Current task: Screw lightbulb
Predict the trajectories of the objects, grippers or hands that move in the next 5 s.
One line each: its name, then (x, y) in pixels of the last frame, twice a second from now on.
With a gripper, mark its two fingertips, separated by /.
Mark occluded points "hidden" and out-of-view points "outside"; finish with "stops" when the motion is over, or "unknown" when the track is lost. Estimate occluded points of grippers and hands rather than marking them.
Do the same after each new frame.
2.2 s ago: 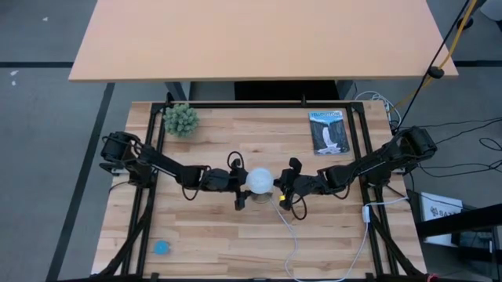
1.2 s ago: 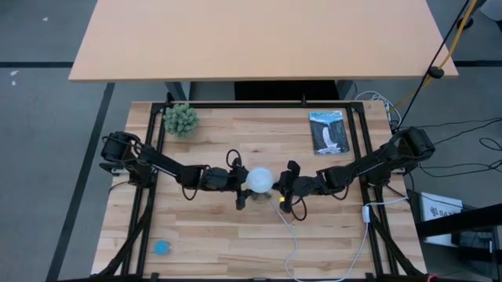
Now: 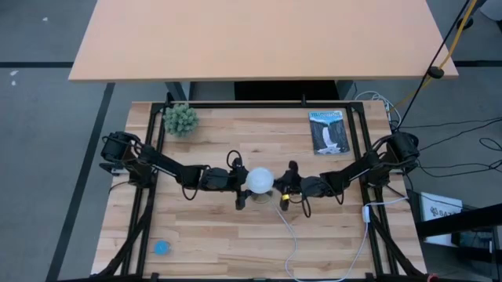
white lightbulb: (260, 181) (260, 181) (263, 179) (272, 165) (284, 142) (292, 131) (294, 125) (296, 118) (301, 122) (310, 142) (308, 147)
robot's left gripper: (260, 177)/(262, 190) (260, 177)/(262, 190) (260, 177)/(262, 190) (260, 177)/(262, 190) (260, 171)/(262, 184) (257, 164)/(260, 176) (256, 159)/(260, 170) stops
robot's right gripper: (267, 182)/(267, 182) (267, 190)/(267, 190) (265, 198)/(265, 198) (269, 185)/(269, 185) (280, 183)/(280, 183) (297, 160)/(297, 160) (293, 129)/(293, 129) (287, 106)/(291, 104) (290, 116)/(295, 111) (299, 136)/(302, 132) (297, 139)/(299, 134)

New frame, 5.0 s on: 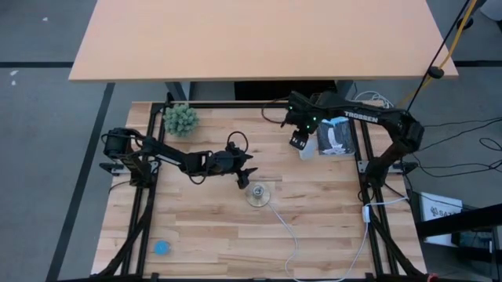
white lightbulb: (308, 147) (298, 156) (288, 163) (279, 160) (269, 152) (264, 147) (265, 146) (269, 145) (282, 144) (285, 162) (266, 176)
robot's left gripper: (253, 157)/(257, 168) (253, 159)/(258, 169) (252, 161)/(256, 172) (251, 165)/(254, 176) (251, 166)/(254, 177) (250, 166)/(254, 177) (250, 166)/(254, 177) (250, 165)/(254, 176) (251, 165)/(254, 176) (248, 172)/(250, 185) (249, 174)/(250, 187)
robot's right gripper: (297, 139)/(299, 134) (313, 140)/(316, 135) (308, 156)/(310, 152) (291, 159)/(291, 153) (274, 156)/(274, 151) (271, 156)/(272, 150) (268, 156)/(269, 146) (263, 154)/(264, 148) (282, 152)/(284, 146) (280, 175)/(281, 168) (257, 185)/(258, 178)

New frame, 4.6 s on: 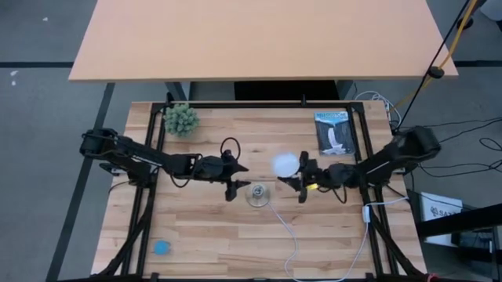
white lightbulb: (285, 166) (261, 179) (256, 184) (256, 183) (257, 181) (258, 185) (258, 187) (259, 185) (253, 190) (237, 204) (223, 217)
robot's left gripper: (248, 171)/(251, 183) (249, 176)/(250, 188) (250, 179)/(251, 188) (249, 177)/(250, 186) (248, 179)/(249, 188) (249, 181)/(250, 190) (249, 181)/(250, 190) (247, 183)/(248, 191) (234, 179)/(234, 187) (232, 170)/(233, 178) (231, 174)/(232, 182)
robot's right gripper: (277, 177)/(278, 170) (257, 187)/(258, 179) (251, 192)/(252, 184) (251, 191)/(252, 181) (253, 193)/(254, 183) (255, 196)/(255, 187) (255, 196)/(255, 187) (255, 196)/(255, 187) (256, 197)/(256, 188) (256, 197)/(256, 188) (258, 189)/(259, 180)

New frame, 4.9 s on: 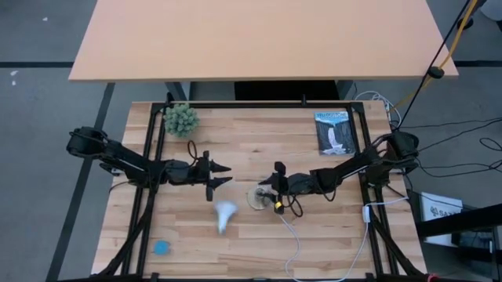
white lightbulb: (224, 215) (216, 225) (208, 234) (200, 238) (194, 232) (193, 211) (214, 192) (235, 196) stops
robot's left gripper: (231, 171)/(233, 179) (230, 184)/(230, 192) (230, 192)/(230, 198) (222, 217)/(224, 221) (201, 251)/(204, 252) (194, 219)/(197, 220) (208, 211)/(211, 213) (224, 207)/(226, 209) (244, 217)/(250, 227) (247, 210)/(254, 219) (247, 203)/(257, 215)
robot's right gripper: (257, 193)/(258, 183) (271, 191)/(272, 182) (294, 202)/(297, 194) (297, 213)/(300, 204) (290, 231)/(292, 222) (288, 232)/(290, 223) (285, 226)/(287, 217) stops

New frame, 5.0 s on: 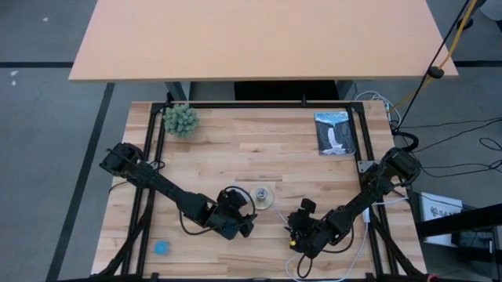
white lightbulb: (235, 199) (235, 199) (235, 199) (232, 201) (237, 194) (240, 190) (243, 186) (243, 183) (246, 168) (253, 166) (263, 177)
robot's left gripper: (247, 203)/(257, 215) (247, 201)/(258, 214) (247, 203)/(258, 216) (229, 206)/(241, 219) (233, 199)/(245, 211) (232, 195)/(244, 207) (232, 185)/(246, 193) (235, 184)/(243, 190) (237, 163)/(242, 169) (255, 164)/(260, 171) (261, 179)/(264, 187)
robot's right gripper: (285, 227)/(288, 218) (285, 227)/(288, 218) (285, 227)/(288, 218) (285, 227)/(288, 218) (285, 227)/(288, 218) (285, 227)/(288, 218) (285, 227)/(288, 218) (285, 227)/(288, 218) (286, 222)/(288, 214) (292, 207)/(296, 198) (298, 200)/(302, 194)

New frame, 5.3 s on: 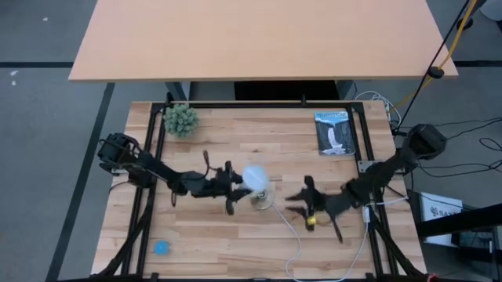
white lightbulb: (254, 179) (263, 177) (264, 178) (264, 180) (264, 183) stops
robot's left gripper: (255, 180)/(256, 189) (265, 183)/(265, 192) (265, 176)/(266, 185) (268, 183)/(268, 192) (267, 188)/(268, 197) (265, 187)/(265, 195) (263, 185)/(264, 194) (263, 186)/(265, 194) (263, 186)/(265, 194) (264, 181)/(266, 192) (265, 184)/(266, 196)
robot's right gripper: (285, 206)/(285, 199) (282, 195)/(281, 189) (273, 183)/(274, 176) (273, 184)/(273, 177) (274, 191)/(274, 184) (273, 197)/(273, 191) (271, 197)/(271, 190) (270, 194)/(270, 187) (270, 192)/(270, 185) (272, 190)/(273, 183) (273, 188)/(273, 181)

